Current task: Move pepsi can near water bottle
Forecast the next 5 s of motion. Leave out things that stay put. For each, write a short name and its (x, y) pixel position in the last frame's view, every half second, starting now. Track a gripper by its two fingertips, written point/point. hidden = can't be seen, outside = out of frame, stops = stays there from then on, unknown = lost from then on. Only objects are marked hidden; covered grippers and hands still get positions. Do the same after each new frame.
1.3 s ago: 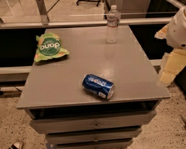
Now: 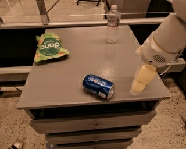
blue pepsi can: (99, 86) (99, 86) (99, 86) (99, 86) (98, 85) (100, 80) (110, 70) (112, 68) (117, 58) (118, 49) (119, 44)
robot gripper with yellow fingers: (134, 93)/(137, 52) (120, 98)/(126, 60) (109, 102)/(118, 66) (101, 101)/(112, 69) (99, 98)/(107, 74) (102, 92)/(108, 76) (112, 82)/(117, 65) (114, 79)/(119, 63) (119, 69)/(123, 54) (121, 59)/(124, 45) (121, 52)/(124, 40)

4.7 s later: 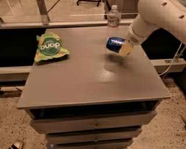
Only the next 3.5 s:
robot gripper with yellow fingers: (121, 55)/(125, 42) (121, 52)/(124, 40) (119, 51)/(123, 39) (119, 54)/(124, 36) (118, 57)/(124, 34) (120, 56)/(126, 32) (129, 53)/(138, 26) (136, 52)/(148, 21)

